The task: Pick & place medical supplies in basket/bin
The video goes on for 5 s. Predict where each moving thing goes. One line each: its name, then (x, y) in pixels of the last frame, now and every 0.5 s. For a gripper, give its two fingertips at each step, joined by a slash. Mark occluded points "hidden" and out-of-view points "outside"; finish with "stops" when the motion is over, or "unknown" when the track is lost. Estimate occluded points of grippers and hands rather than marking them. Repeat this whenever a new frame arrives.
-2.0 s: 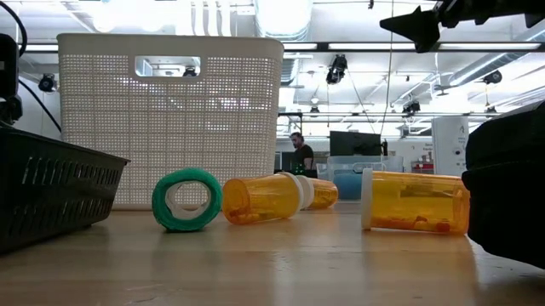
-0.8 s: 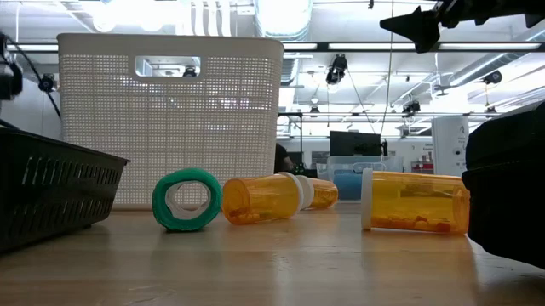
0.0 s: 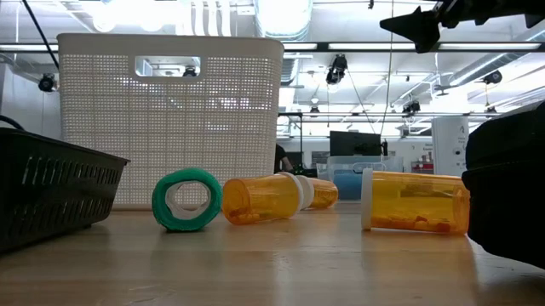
robot's left gripper: outside outside outside outside (180, 34)/(182, 32) (193, 72)/(196, 71) (173, 97)/(200, 83) (167, 135)/(218, 111) (159, 153)/(209, 134) (161, 153)/(210, 134) (147, 156)/(218, 128)

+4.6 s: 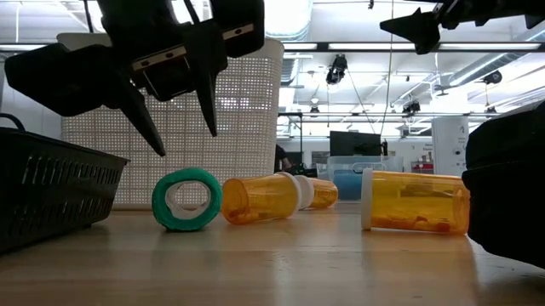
green bandage roll: (186, 200) (187, 200) (187, 200) (186, 200) (185, 199) (200, 178) (257, 88) hidden hidden hidden (331, 37)
robot's left gripper: (162, 153)/(211, 133) (144, 156)/(221, 127) (143, 171)/(216, 146) (147, 214)/(221, 189) (152, 213)/(216, 192) (164, 207)/(207, 193) (223, 116)/(264, 88) outside outside (332, 34)/(342, 16) (322, 51)/(330, 39)

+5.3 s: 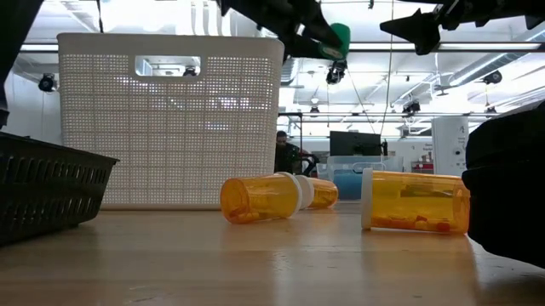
green bandage roll: (335, 42) (339, 28) (343, 14) stops
robot's left gripper: (332, 56)/(340, 45) (335, 61)/(343, 50) (341, 30)/(347, 17) (338, 34)/(343, 22) stops
robot's right gripper: outside/(379, 28) outside/(379, 28) outside/(379, 28) outside/(379, 29) outside/(376, 16) (368, 1)/(360, 27) outside/(347, 18) (337, 4)/(337, 21) (337, 1)/(337, 19) (337, 5)/(337, 15) (337, 6)/(337, 15)

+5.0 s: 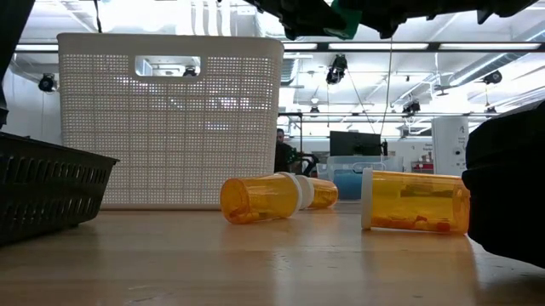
green bandage roll: (343, 17) (343, 18) (343, 19) (343, 20) (343, 20) (343, 20) (343, 20) (344, 24) (344, 38) (347, 76) (356, 113)
robot's left gripper: (341, 31)/(344, 25) (342, 29)/(346, 20) (342, 29)/(347, 18) (342, 29)/(347, 19) (342, 29)/(347, 19) (339, 33)/(346, 21) (337, 35)/(345, 22) (322, 47)/(327, 43) (293, 26)/(300, 24) (278, 4)/outside (277, 6)/(282, 1)
robot's right gripper: (337, 6)/(337, 15) (336, 7)/(337, 16) (336, 6)/(337, 16) (336, 6)/(337, 16) (336, 6)/(337, 16) (337, 6)/(337, 16) (337, 7)/(337, 16) (337, 12)/(337, 21) (337, 23)/(339, 31) (336, 72)/(342, 77) (348, 113)/(356, 117)

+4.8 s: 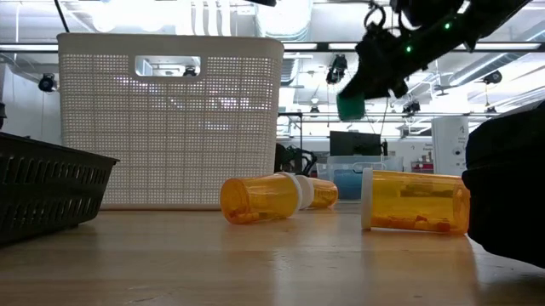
green bandage roll: (351, 106) (364, 124) (375, 142) (374, 163) (372, 172) (372, 172) (372, 172) (382, 178) stops
robot's right gripper: (338, 97)/(346, 101) (354, 122)/(363, 128) (360, 131)/(369, 136) (361, 166)/(370, 169) (358, 168)/(368, 171) (358, 169)/(368, 172) (357, 168)/(369, 172) (355, 167)/(369, 173) (354, 166)/(369, 172) (352, 162)/(367, 169) (348, 122)/(360, 131)

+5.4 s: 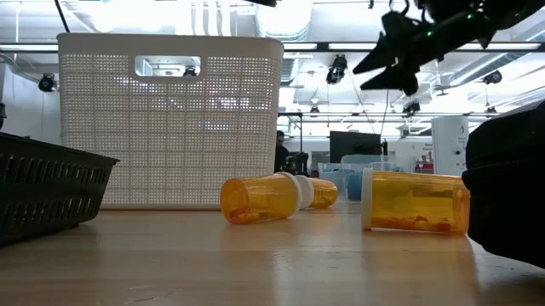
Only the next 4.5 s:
robot's right gripper: (352, 74)/(359, 89) (352, 40)/(352, 62) (355, 27)/(352, 53) (397, 8)/(382, 37) (417, 5)/(398, 40) (419, 9)/(400, 44) (411, 36)/(392, 72) (428, 76)/(401, 110) (420, 135)/(394, 156) (424, 174)/(396, 186)

